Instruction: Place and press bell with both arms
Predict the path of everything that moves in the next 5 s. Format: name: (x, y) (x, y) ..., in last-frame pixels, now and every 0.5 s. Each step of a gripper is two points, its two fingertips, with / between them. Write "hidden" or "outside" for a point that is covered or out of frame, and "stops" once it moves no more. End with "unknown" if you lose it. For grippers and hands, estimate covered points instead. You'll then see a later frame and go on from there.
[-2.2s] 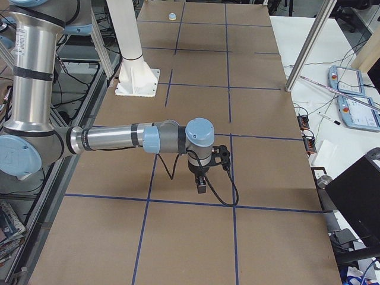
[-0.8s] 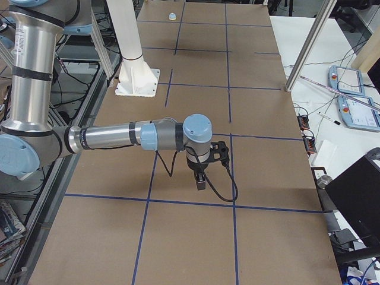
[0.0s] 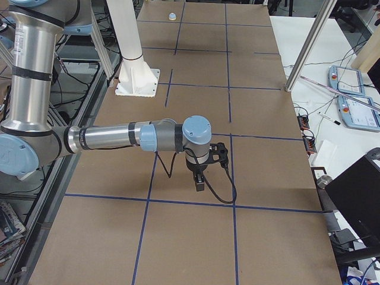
robot's left gripper: (201, 1)/(198, 4) (195, 3)/(193, 7) (188, 10)/(186, 15) (183, 13)/(180, 17) (180, 14)/(177, 18) (177, 15)/(174, 19) (176, 16)/(173, 20) (175, 16)/(172, 20) stops

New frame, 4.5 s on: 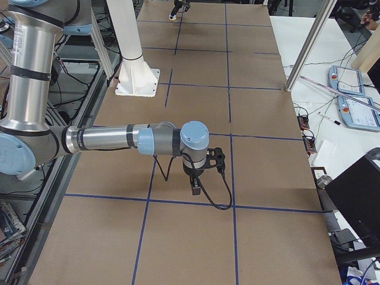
small blue and white bell: (172, 17) (172, 17) (172, 17) (172, 17) (175, 17) (180, 18) (189, 17) (199, 19) (210, 24) (213, 34) (213, 47)
robot's left gripper: (174, 17)/(170, 21) (173, 17)/(170, 21) (173, 18)/(170, 21) (172, 18)/(170, 21) (174, 19)/(171, 22) (180, 19)/(178, 22) (189, 18)/(187, 21) (200, 21)/(198, 25) (211, 25)/(209, 29) (214, 34)/(213, 38) (212, 47)/(212, 51)

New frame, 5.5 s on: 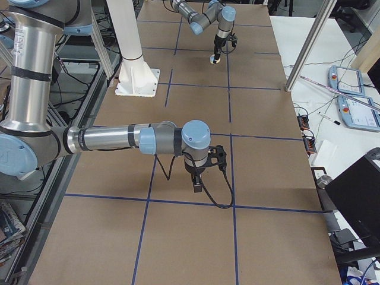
small blue and white bell: (215, 59) (215, 70) (215, 79) (215, 81) (214, 82) stops
robot's left gripper: (214, 58)/(214, 63) (214, 70)/(214, 76) (214, 78)/(214, 84) (214, 80)/(214, 86) (213, 82)/(213, 88) (212, 82)/(212, 88) (213, 81)/(213, 89) (215, 78)/(215, 86) (216, 64)/(216, 72) (216, 44)/(216, 52) (225, 26)/(223, 32)
robot's right gripper: (194, 168)/(197, 188) (194, 168)/(197, 189) (194, 169)/(197, 189) (194, 169)/(197, 189) (194, 169)/(197, 189) (194, 169)/(197, 189) (195, 168)/(197, 189) (197, 166)/(200, 186) (203, 155)/(206, 175) (209, 123)/(212, 141) (214, 92)/(216, 106)

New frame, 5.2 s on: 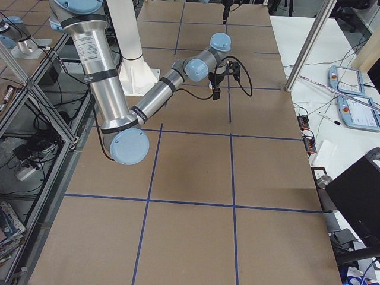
robot's left gripper: (227, 19)/(224, 25) (225, 1)/(223, 6) outside outside stops
robot's right gripper: (213, 85)/(214, 99) (207, 74)/(208, 86) (207, 64)/(208, 74) (211, 59)/(211, 65) (210, 67)/(210, 67) (212, 76)/(212, 76) (214, 80)/(214, 80) stops

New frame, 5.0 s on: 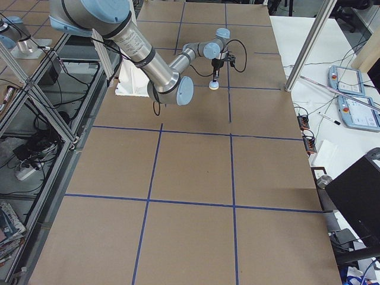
robot's right gripper: (214, 82)/(214, 82) (214, 81)/(214, 81) (214, 82)/(214, 82) (215, 81)/(215, 81) (220, 73)/(220, 73) (228, 74)/(228, 79) (239, 97)/(243, 108) (234, 132)/(242, 146) (209, 165)/(215, 183) (196, 178)/(199, 198) (196, 177)/(199, 198)

